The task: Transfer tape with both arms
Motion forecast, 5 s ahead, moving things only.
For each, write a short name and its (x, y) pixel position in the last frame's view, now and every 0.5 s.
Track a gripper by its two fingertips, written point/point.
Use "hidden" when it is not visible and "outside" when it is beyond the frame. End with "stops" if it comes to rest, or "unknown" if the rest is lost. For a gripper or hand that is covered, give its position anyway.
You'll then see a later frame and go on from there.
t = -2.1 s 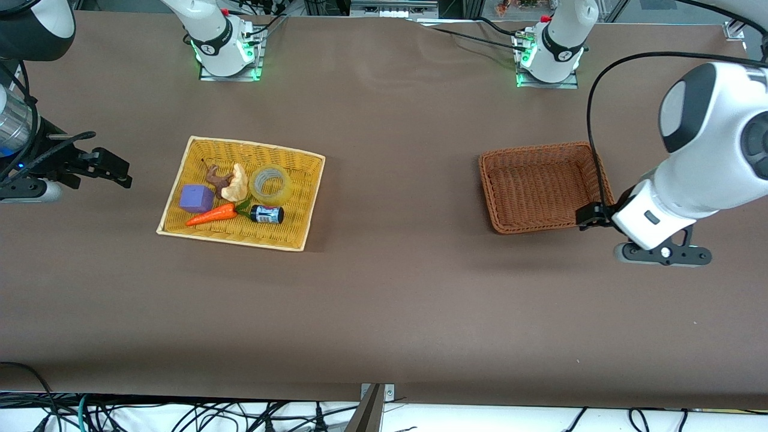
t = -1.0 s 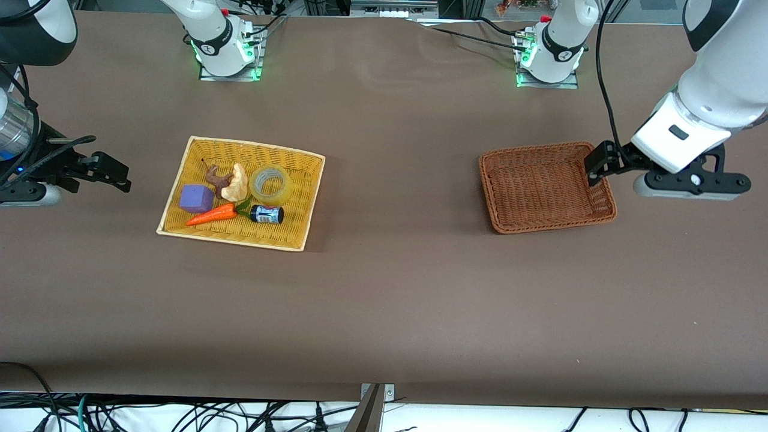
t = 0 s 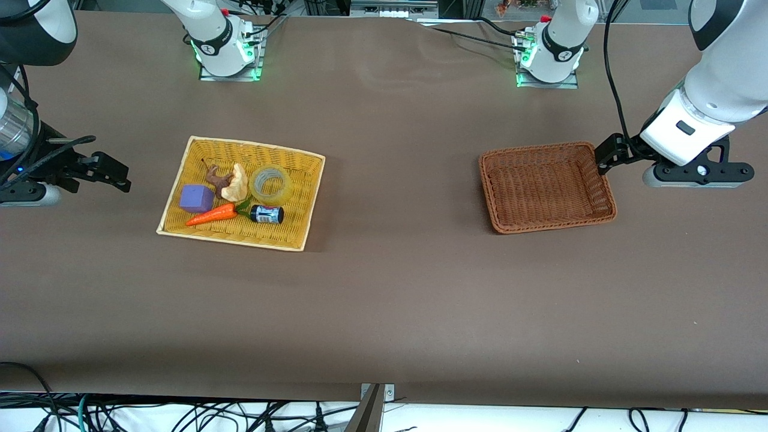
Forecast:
robot's right gripper: (79, 188)/(127, 188) (79, 188)/(127, 188) (79, 188)/(127, 188) (82, 190)/(129, 189) (145, 196)/(189, 198) (240, 208)/(279, 211) (247, 206)/(283, 209) (259, 192)/(292, 196) (271, 185)/(301, 189) stops

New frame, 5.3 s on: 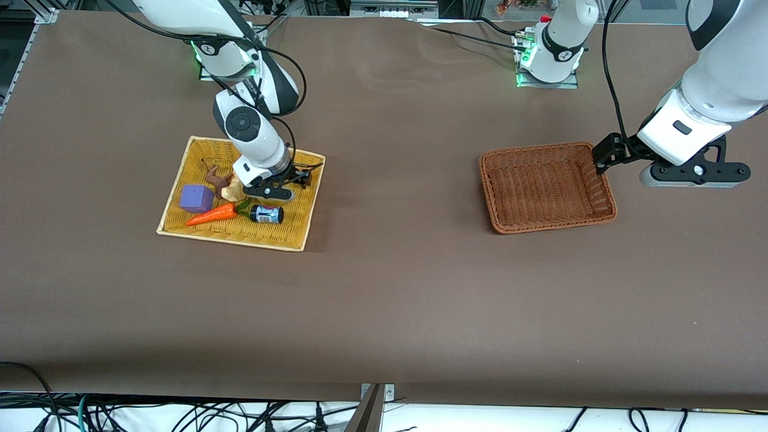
yellow tape roll: (271, 185) (271, 185) (268, 185) (273, 171) (333, 169) (368, 172) (385, 175) stops
robot's left gripper: (600, 171)/(650, 171) (600, 171)/(650, 171) (600, 171)/(649, 171) (600, 171)/(649, 171) (600, 171)/(650, 171) (600, 171)/(650, 171) (600, 171)/(650, 171) (600, 171)/(650, 171) (600, 171)/(650, 171) (587, 165)/(636, 167) (555, 161)/(598, 166)
robot's right gripper: (282, 183)/(304, 186) (290, 185)/(297, 186) (282, 185)/(289, 186) (286, 173)/(295, 173) (349, 167)/(357, 168) (388, 173)/(396, 174) (404, 174)/(411, 175) (401, 181)/(408, 182) (398, 181)/(410, 183) (391, 182)/(422, 185) (354, 196)/(391, 193)

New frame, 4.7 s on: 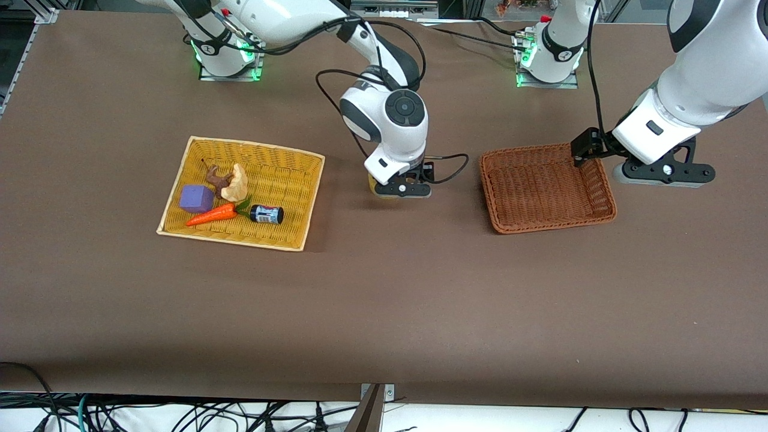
yellow tape roll: (388, 178) (388, 178) (388, 178) (388, 178) (388, 178) (388, 177) (403, 178) (457, 183) (511, 188) (539, 190) (540, 190)
robot's left gripper: (578, 163)/(625, 166) (532, 161)/(573, 168) (456, 183)/(493, 189) (409, 196)/(441, 197) (396, 177)/(426, 179) (392, 171)/(412, 173) (403, 178)/(411, 178) (492, 191)/(500, 191) (548, 189)/(556, 190) (553, 187)/(574, 190) (585, 176)/(633, 180)
robot's right gripper: (387, 182)/(420, 183) (320, 210)/(360, 204) (228, 244)/(269, 241) (179, 245)/(223, 246) (132, 216)/(177, 218) (103, 179)/(151, 181) (85, 172)/(129, 173) (81, 180)/(128, 177) stops

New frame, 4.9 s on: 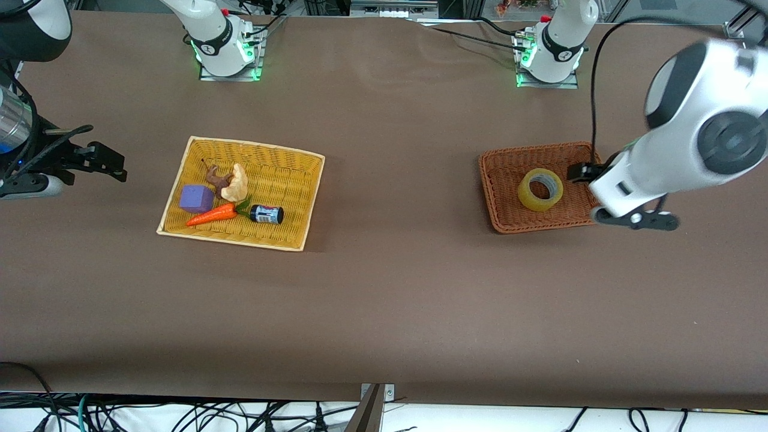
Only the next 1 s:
robot's left gripper: (575, 179)/(620, 183) (624, 171)/(674, 168) (627, 159)/(676, 157)

